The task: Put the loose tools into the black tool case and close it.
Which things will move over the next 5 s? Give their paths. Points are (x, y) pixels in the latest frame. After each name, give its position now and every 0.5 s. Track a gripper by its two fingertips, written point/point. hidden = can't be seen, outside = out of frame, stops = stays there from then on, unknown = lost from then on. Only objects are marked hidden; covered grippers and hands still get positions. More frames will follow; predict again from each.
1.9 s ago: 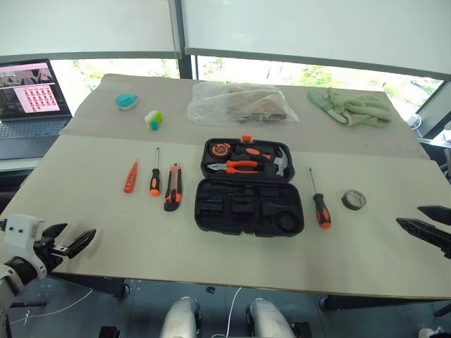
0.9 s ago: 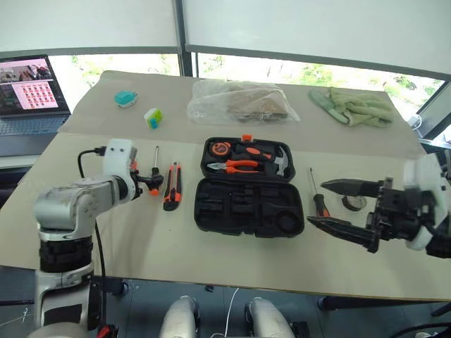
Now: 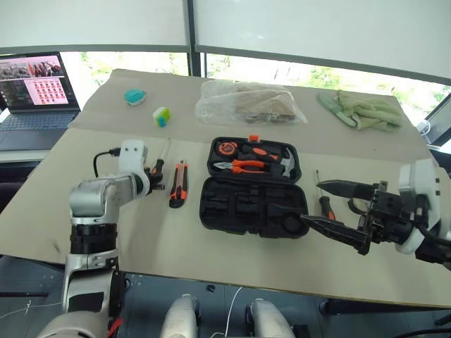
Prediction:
small black-and-orange screwdriver: (160, 163) (236, 164) (246, 186) (243, 185) stops
large black-and-orange screwdriver: (323, 204) (323, 204) (323, 204) (323, 204) (323, 204) (323, 204) (323, 204) (323, 204) (323, 201) (321, 197) (279, 183)
left gripper: (154, 173)/(163, 176) (227, 165)/(230, 174) (237, 181)/(236, 188) (236, 182)/(235, 189) (237, 182)/(236, 188) (240, 184)/(239, 189) (242, 169)/(241, 176) (229, 164)/(225, 192) (225, 165)/(223, 197) (224, 166)/(224, 198) (216, 174)/(213, 206)
right gripper: (316, 184)/(300, 216) (323, 185)/(304, 213) (324, 192)/(302, 218) (326, 189)/(303, 214) (325, 187)/(302, 213) (325, 188)/(302, 212) (349, 200)/(324, 222) (398, 234)/(365, 244) (374, 226)/(349, 231) (330, 205)/(319, 208) (285, 183)/(281, 193)

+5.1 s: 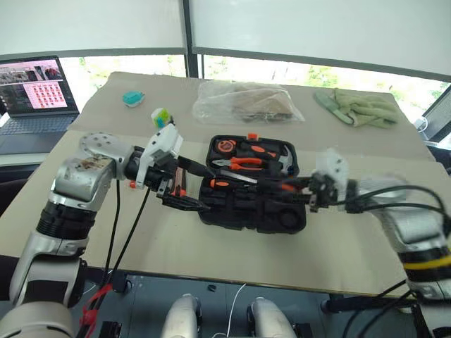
large black-and-orange screwdriver: (265, 183) (269, 192) stops
orange voltage tester pen: (133, 176) (133, 176) (133, 176) (133, 176) (133, 176) (133, 176) (133, 176) (133, 176) (137, 170) (212, 173) (229, 193)
left gripper: (215, 176)/(211, 208) (217, 176)/(213, 208) (217, 175)/(213, 207) (218, 175)/(214, 207) (217, 173)/(215, 205) (125, 196)/(146, 211) (129, 174)/(140, 179) (134, 164)/(152, 170) (134, 168)/(143, 170) (214, 168)/(211, 177) (230, 189)/(227, 196)
right gripper: (271, 181)/(269, 193) (275, 189)/(271, 199) (271, 173)/(266, 199) (262, 188)/(261, 193) (259, 189)/(259, 193) (283, 165)/(277, 193) (287, 164)/(277, 200) (282, 171)/(269, 208) (288, 171)/(272, 206) (304, 184)/(285, 215) (308, 185)/(285, 213)

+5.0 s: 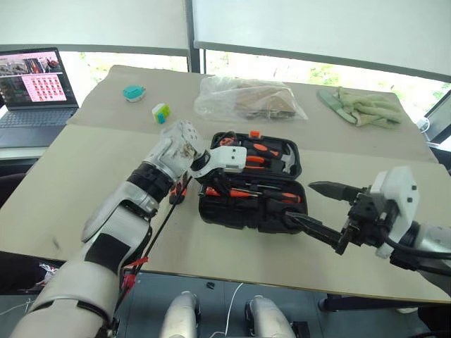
left gripper: (230, 189)/(227, 196) (230, 184)/(228, 190) (231, 179)/(229, 184) (232, 186)/(230, 190) (235, 190)/(233, 194) (235, 192)/(233, 195) (220, 186)/(220, 192) (159, 159)/(170, 175) (132, 172)/(156, 183) (173, 176)/(192, 182) (174, 178)/(186, 183)
right gripper: (308, 185)/(285, 213) (309, 184)/(286, 211) (310, 183)/(286, 210) (311, 183)/(287, 208) (309, 181)/(286, 207) (308, 180)/(285, 206) (303, 178)/(281, 204) (290, 176)/(273, 204) (278, 180)/(266, 211) (275, 184)/(260, 215) (281, 183)/(264, 212)

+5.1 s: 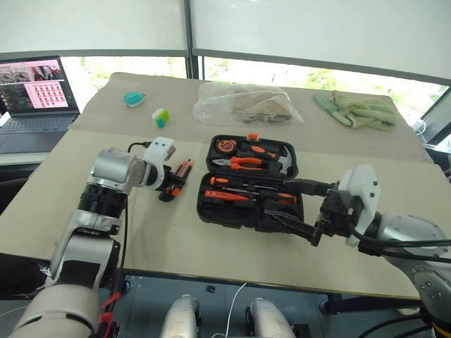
orange-and-black utility knife: (176, 181) (194, 190) (230, 208) (237, 212) stops
left gripper: (174, 178)/(185, 183) (190, 187)/(195, 194) (222, 204)/(221, 214) (228, 205)/(226, 215) (228, 202)/(225, 211) (235, 201)/(233, 205) (238, 207)/(236, 211) (241, 212)/(239, 216) (241, 209)/(239, 214) (241, 206)/(239, 210) (238, 194)/(235, 207)
right gripper: (283, 182)/(264, 211) (291, 189)/(271, 216) (298, 194)/(276, 220) (302, 193)/(279, 218) (302, 191)/(278, 216) (302, 190)/(278, 216) (302, 192)/(279, 217) (302, 194)/(280, 218) (303, 195)/(281, 220) (302, 197)/(280, 221) (343, 208)/(318, 229)

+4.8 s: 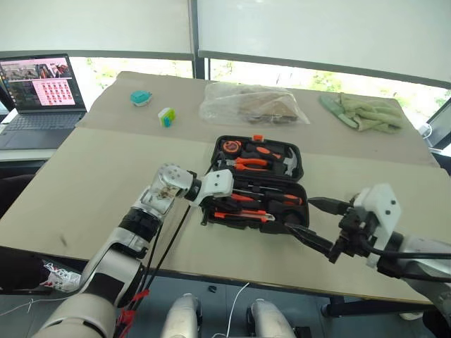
small black-and-orange screwdriver: (241, 185) (241, 185) (241, 185) (241, 185) (241, 185) (241, 185) (241, 185) (241, 185) (241, 185) (236, 204) (235, 217)
large black-and-orange screwdriver: (268, 194) (268, 194) (268, 194) (268, 194) (268, 194) (268, 194) (268, 194) (268, 194) (268, 194) (266, 216) (266, 231)
orange voltage tester pen: (229, 196) (229, 196) (229, 196) (229, 196) (229, 196) (229, 196) (229, 196) (229, 196) (229, 196) (223, 219) (221, 233)
orange-and-black utility knife: (240, 215) (240, 215) (240, 215) (240, 215) (240, 215) (240, 215) (240, 215) (240, 215) (240, 215) (233, 240) (231, 255)
roll of black tape: (356, 200) (356, 200) (356, 200) (361, 202) (324, 196) (299, 211) (294, 219) (293, 220) (293, 220) (291, 244) (291, 262)
black plastic tool case: (252, 186) (252, 186) (252, 186) (252, 186) (252, 186) (252, 186) (252, 186) (252, 186) (252, 186) (249, 205) (249, 219)
left gripper: (242, 207)/(240, 211) (232, 175)/(229, 200) (233, 162)/(231, 198) (234, 158)/(232, 194) (233, 169)/(227, 206) (235, 177)/(227, 213) (235, 178)/(228, 213) (198, 169)/(202, 187) (201, 180)/(202, 186) (193, 207)/(193, 211) (190, 219)/(189, 226)
right gripper: (307, 200)/(284, 224) (398, 219)/(369, 236) (390, 205)/(364, 220) (362, 201)/(350, 209) (320, 200)/(313, 206) (296, 212)/(288, 221) (289, 211)/(280, 239) (327, 193)/(316, 206) (314, 193)/(311, 197) (306, 215)/(305, 218) (310, 231)/(308, 236)

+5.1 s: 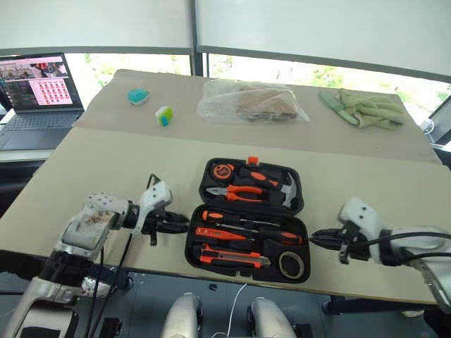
small black-and-orange screwdriver: (235, 219) (235, 219) (234, 219) (236, 201) (240, 194) (233, 196) hidden hidden hidden hidden hidden
large black-and-orange screwdriver: (266, 233) (265, 233) (264, 234) (264, 215) (268, 206) (258, 210) hidden hidden hidden hidden hidden
orange voltage tester pen: (221, 234) (221, 234) (220, 234) (222, 215) (227, 206) (218, 204) hidden hidden hidden hidden hidden
orange-and-black utility knife: (230, 257) (230, 257) (229, 258) (230, 236) (235, 225) (222, 222) hidden hidden hidden hidden hidden
roll of black tape: (291, 265) (290, 265) (290, 265) (288, 244) (290, 232) (277, 236) hidden hidden hidden hidden hidden
black plastic tool case: (249, 221) (248, 221) (247, 220) (249, 194) (256, 182) (247, 198) (243, 217) (247, 217) (258, 210) (254, 210) (254, 210)
left gripper: (190, 220)/(188, 229) (196, 199)/(195, 205) (202, 177)/(202, 182) (203, 158)/(202, 163) (206, 154)/(204, 160) (189, 165)/(195, 170) (146, 170)/(160, 178) (213, 170)/(213, 174) (223, 195)/(221, 199) (252, 207)/(250, 211) (258, 204)/(256, 208)
right gripper: (311, 234)/(309, 239) (304, 214)/(302, 219) (296, 194)/(295, 198) (299, 176)/(298, 180) (309, 170)/(307, 176) (309, 196)/(302, 202) (321, 241)/(310, 259) (287, 258)/(285, 261) (300, 224)/(299, 227) (295, 244)/(294, 247) (280, 244)/(278, 246)

